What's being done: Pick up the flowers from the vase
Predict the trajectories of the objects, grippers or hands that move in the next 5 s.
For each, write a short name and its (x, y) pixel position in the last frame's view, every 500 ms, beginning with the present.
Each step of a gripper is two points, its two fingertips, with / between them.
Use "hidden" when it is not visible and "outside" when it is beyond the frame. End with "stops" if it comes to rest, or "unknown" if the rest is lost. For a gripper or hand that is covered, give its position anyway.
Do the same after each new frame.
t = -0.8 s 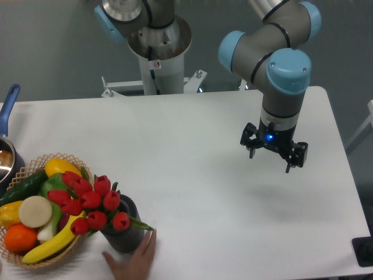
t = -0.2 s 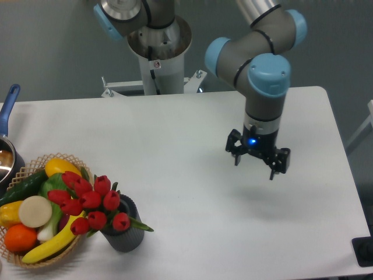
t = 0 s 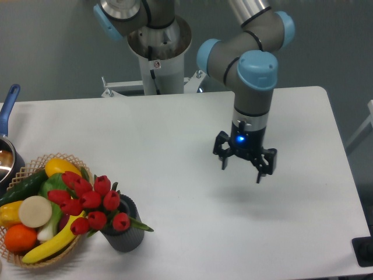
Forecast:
red tulip bouquet: (95, 206) (95, 206) (95, 206) (95, 206) (95, 206) (94, 207) (92, 203) (92, 195) (93, 187) (111, 185) (201, 178)
gripper: (254, 177)/(223, 165) (205, 185)/(174, 166) (172, 196)/(144, 170) (144, 205)/(120, 176) (123, 220)/(102, 188) (103, 211)/(98, 203) (105, 205)/(104, 204) (101, 204)/(100, 203) (92, 189)/(91, 187) (108, 192)/(106, 190) (186, 188)/(183, 185)

